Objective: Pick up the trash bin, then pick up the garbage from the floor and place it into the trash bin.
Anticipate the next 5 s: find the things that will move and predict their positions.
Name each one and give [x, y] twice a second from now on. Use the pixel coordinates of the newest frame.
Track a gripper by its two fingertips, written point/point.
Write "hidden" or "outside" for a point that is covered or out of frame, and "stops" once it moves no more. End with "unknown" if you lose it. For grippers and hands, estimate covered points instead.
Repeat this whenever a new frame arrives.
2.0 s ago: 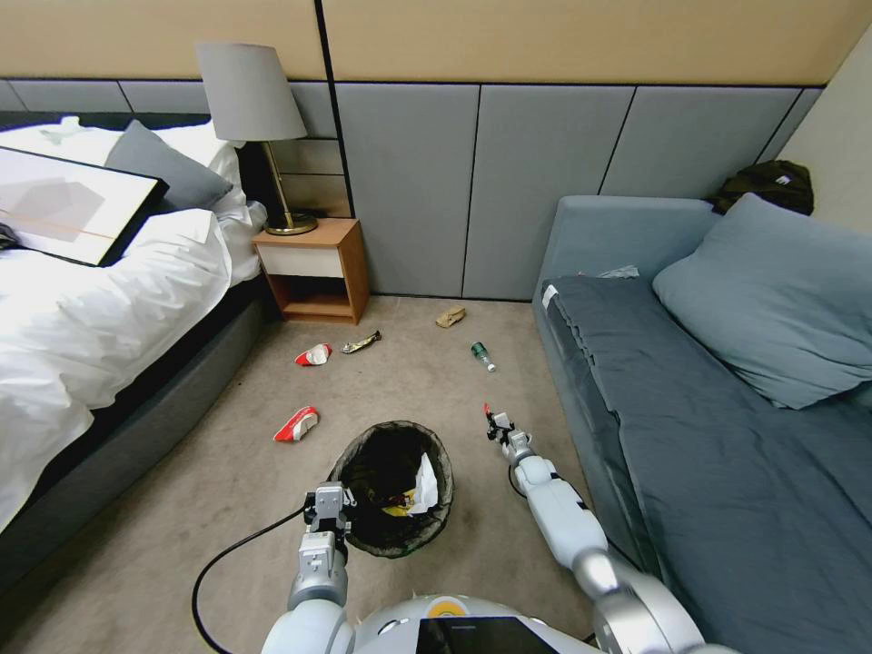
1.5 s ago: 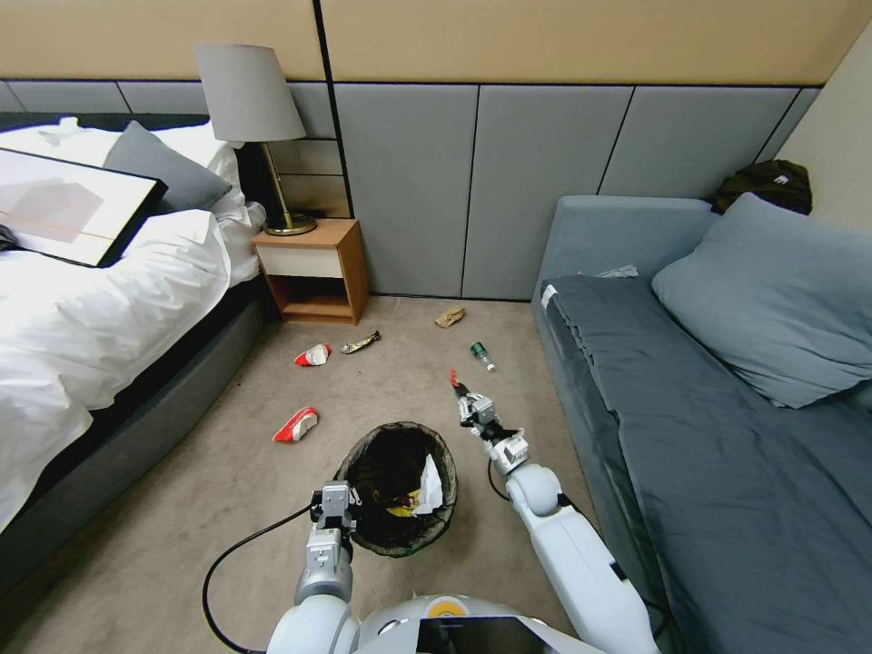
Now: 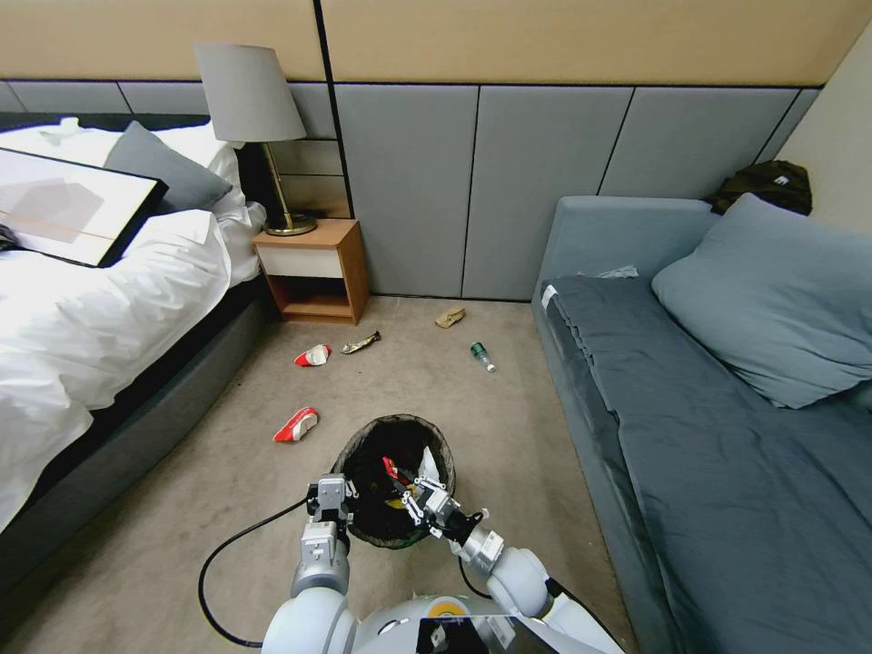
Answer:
plastic bottle with green label: [482, 356] [482, 356] [482, 356] [482, 356] [482, 356] [482, 357] [483, 362] [485, 371] [489, 391] [493, 412] [497, 429]
brown paper bag: [451, 316] [451, 316] [451, 316] [451, 316] [451, 316] [451, 317] [451, 322] [451, 328] [453, 342] [454, 356] [456, 366]
robot's right gripper: [392, 469]/[387, 475] [403, 458]/[379, 485] [409, 451]/[375, 491] [451, 405]/[405, 433] [521, 396]/[469, 412] [541, 421]/[490, 432] [544, 424]/[494, 434] [548, 420]/[497, 429] [546, 419]/[496, 427] [543, 419]/[493, 428] [537, 413]/[488, 424]

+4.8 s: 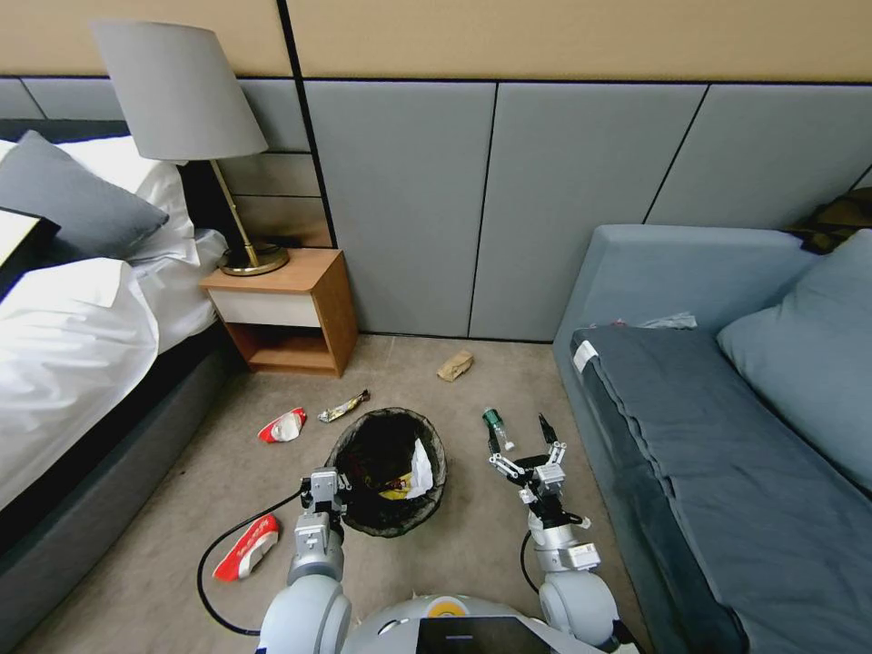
plastic bottle with green label: [497, 426] [497, 432] [497, 432] [497, 432] [497, 432] [497, 432] [497, 432] [498, 431] [501, 432] [495, 413] [481, 381]
robot's right gripper: [538, 416]/[489, 426] [536, 411]/[486, 424] [536, 392]/[488, 403] [519, 396]/[482, 401] [513, 408]/[481, 413] [517, 428]/[488, 435] [519, 420]/[491, 427] [512, 421]/[488, 427] [505, 431]/[496, 433] [507, 425]/[501, 426] [484, 378]/[477, 381]

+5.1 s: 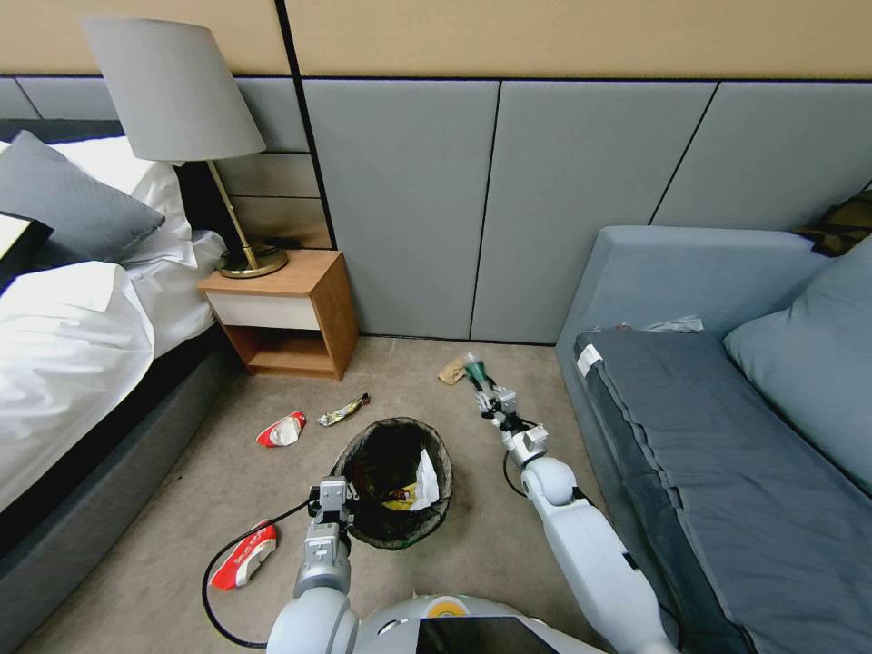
plastic bottle with green label: [478, 375] [398, 428] [393, 442] [391, 455] [395, 459] hidden hidden hidden hidden hidden hidden
brown paper bag: [456, 368] [456, 368] [456, 368] [456, 368] [456, 368] [456, 368] [456, 368] [456, 368] [456, 368] [457, 377] [460, 400]
robot's right gripper: [473, 369]/[466, 373] [397, 429]/[389, 438] [387, 455]/[380, 464] [396, 453]/[387, 463] [413, 443]/[386, 475] [419, 440]/[387, 481] [462, 401]/[417, 427] [526, 406]/[473, 417] [527, 420]/[476, 432] stops

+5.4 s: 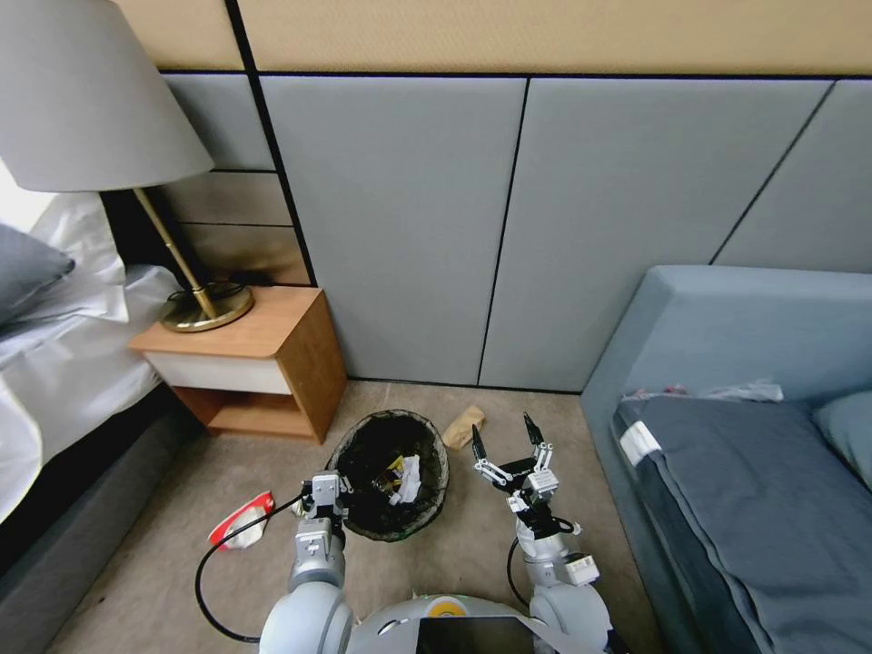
brown paper bag: [463, 426] [466, 444] stops
robot's right gripper: [523, 416]/[473, 428] [517, 410]/[467, 426] [512, 406]/[463, 421] [516, 415]/[475, 414] [501, 445]/[467, 442] [496, 458]/[464, 457] [492, 455]/[462, 454] [487, 453]/[457, 453] [486, 451]/[457, 452] [478, 448]/[457, 449] [471, 447]/[465, 447]

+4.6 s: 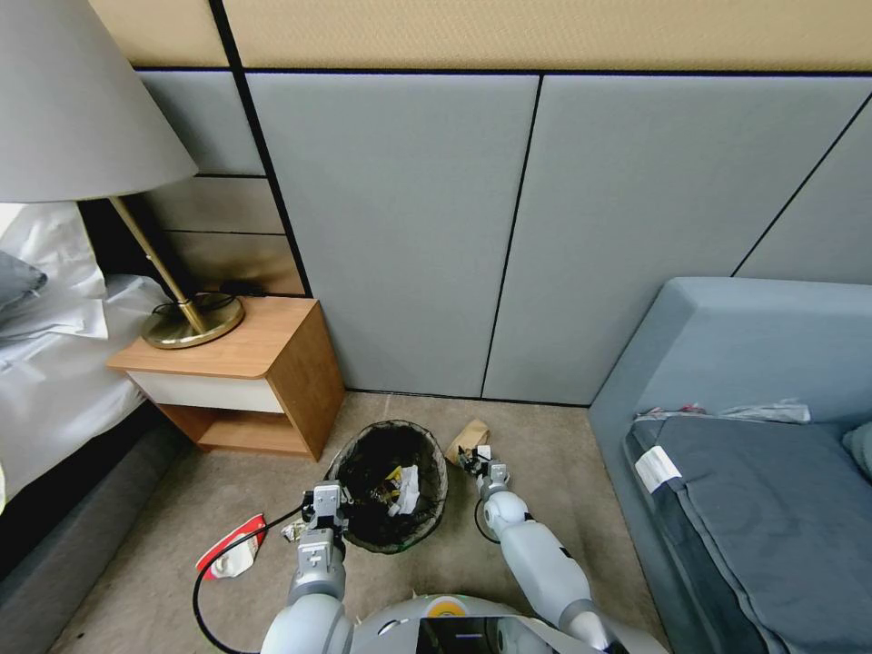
brown paper bag: [466, 444] [465, 442] [466, 429] [468, 414] [454, 408] [418, 415] [389, 426] [394, 450] [394, 452] [393, 471] [396, 477]
robot's right gripper: [476, 448]/[458, 448] [470, 447]/[467, 447] [471, 445]/[471, 445] [472, 437]/[472, 437] [467, 396]/[467, 396] [426, 386]/[426, 386] [397, 454]/[397, 454] [405, 467]/[405, 467] [408, 468]/[405, 471] [416, 465]/[394, 490] [426, 459]/[390, 501]

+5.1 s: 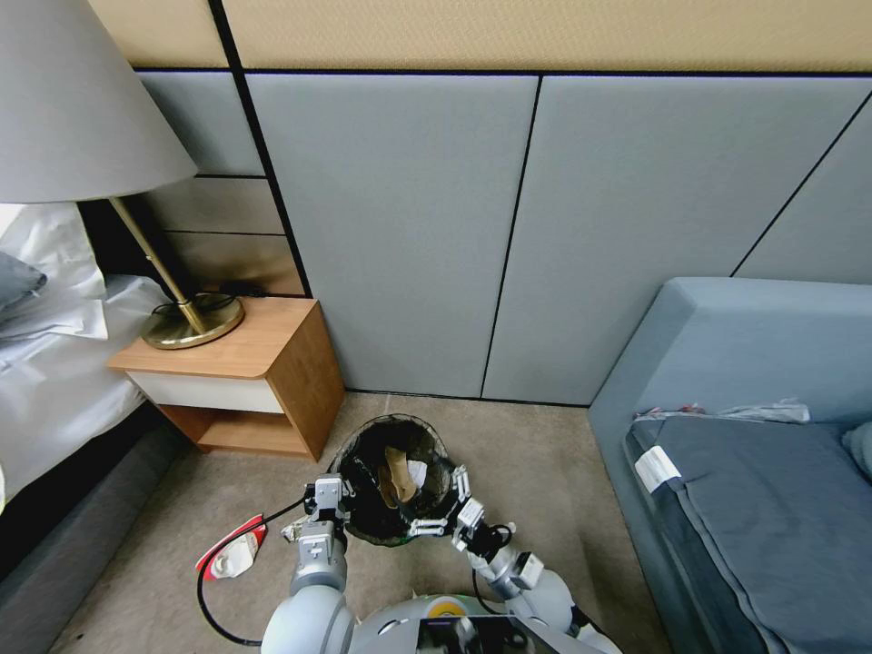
robot's right gripper: [432, 448]/[393, 490] [538, 382]/[481, 401] [558, 420]/[506, 430] [549, 423]/[498, 433] [543, 424]/[493, 435] [543, 422]/[493, 433] [539, 420]/[490, 431] [537, 422]/[489, 432] [537, 420]/[489, 431] [537, 419]/[489, 430] [534, 407]/[491, 422]

